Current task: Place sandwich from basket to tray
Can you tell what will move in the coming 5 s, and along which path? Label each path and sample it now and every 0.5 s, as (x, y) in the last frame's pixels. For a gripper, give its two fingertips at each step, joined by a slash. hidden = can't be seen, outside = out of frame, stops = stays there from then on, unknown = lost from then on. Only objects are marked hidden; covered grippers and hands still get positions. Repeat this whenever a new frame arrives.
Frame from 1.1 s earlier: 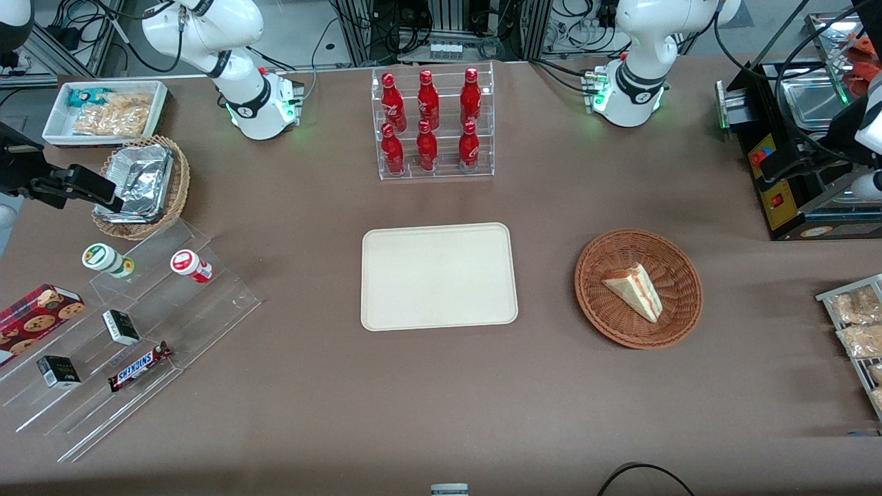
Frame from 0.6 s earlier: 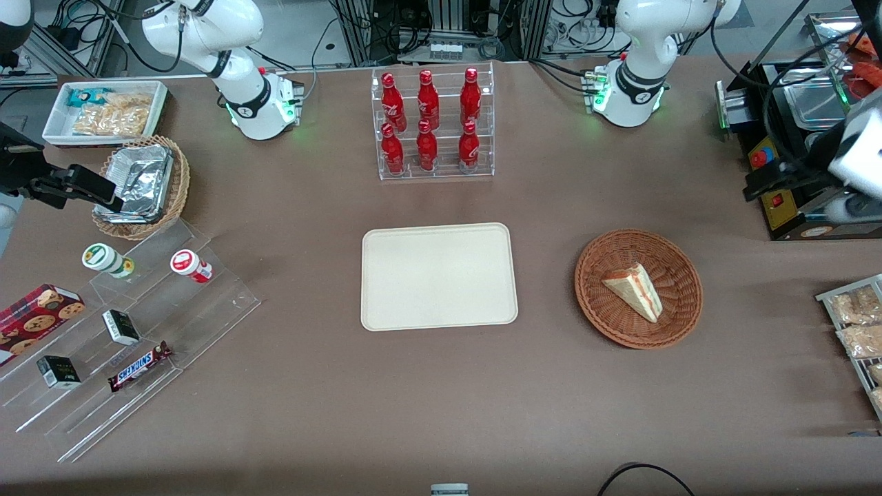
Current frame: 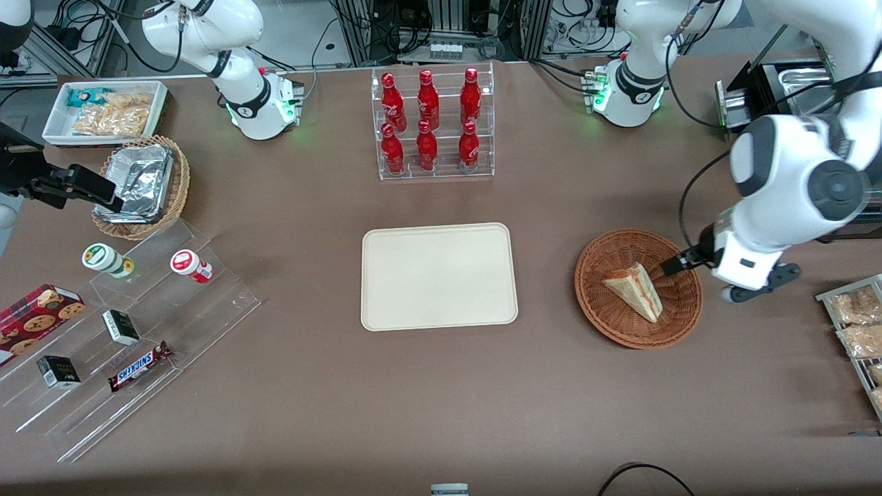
triangular sandwich: (635, 291) (635, 291) (635, 291) (635, 291) (627, 285) (585, 274) (513, 276) (447, 278) (444, 273) (440, 269) (437, 266)
gripper: (669, 269)/(708, 253) (632, 279)/(658, 254) (626, 283)/(650, 257) (624, 292)/(639, 273) (639, 281)/(643, 275) (564, 249)/(570, 245) (466, 245)/(472, 244) (442, 255)/(448, 254) (435, 253)/(442, 252) (414, 255)/(446, 251) (479, 238)/(521, 220)

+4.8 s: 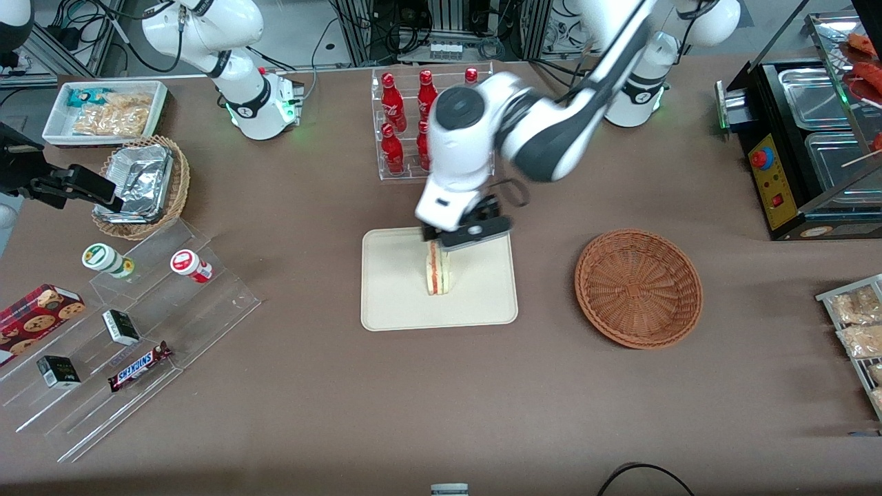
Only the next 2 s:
gripper: (441, 244)/(482, 232) (576, 219)/(619, 193) (678, 190)/(727, 169) (737, 170)/(791, 157) (758, 170)/(816, 164)

